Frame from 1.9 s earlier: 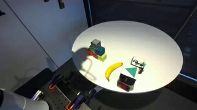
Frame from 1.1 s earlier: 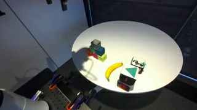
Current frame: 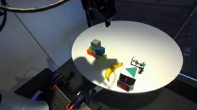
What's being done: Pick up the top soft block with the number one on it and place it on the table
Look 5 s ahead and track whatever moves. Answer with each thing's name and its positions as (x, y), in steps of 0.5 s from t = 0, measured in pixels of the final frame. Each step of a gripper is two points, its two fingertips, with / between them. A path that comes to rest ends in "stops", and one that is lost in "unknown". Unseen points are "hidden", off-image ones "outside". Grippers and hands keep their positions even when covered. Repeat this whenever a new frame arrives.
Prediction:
gripper: (107, 27)/(94, 21) (111, 39)/(98, 31) (111, 40)/(98, 32) (109, 48)/(97, 39) (111, 60)/(98, 51) (119, 68)/(106, 58) (126, 71)/(112, 61) (132, 70)/(116, 61) (137, 73)/(121, 64) (140, 79)/(124, 69) (139, 77)/(124, 68)

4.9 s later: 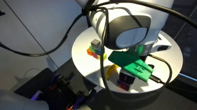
soft block with number one and green triangle: (128, 75) (128, 76) (128, 76) (128, 76) (128, 77) (129, 77) (129, 71) (123, 61) (115, 58) (113, 59) (113, 57)
gripper: (139, 77)/(124, 68) (140, 75)/(124, 66) (138, 74)/(122, 66) (137, 75)/(122, 67) (136, 78)/(122, 70) (134, 77)/(126, 73) (132, 71)/(128, 69) (125, 60)/(122, 58) (116, 57)/(114, 56) (114, 58)/(111, 57) (113, 56)/(111, 55)

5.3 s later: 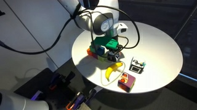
gripper: (114, 55)/(112, 54) (117, 52)/(115, 52) (117, 53)/(115, 52) (116, 53)/(114, 52) (120, 54)/(113, 51) (122, 54)/(112, 50) (121, 52)/(112, 48) (121, 48)/(111, 44) (121, 50)/(110, 46) (117, 55)/(105, 50) (111, 47)/(98, 43)

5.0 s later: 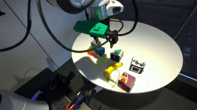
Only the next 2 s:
gripper: (111, 47)/(98, 43) (104, 40)/(90, 36) (97, 40)/(83, 35) (89, 43)/(76, 36) (88, 42)/(74, 36)

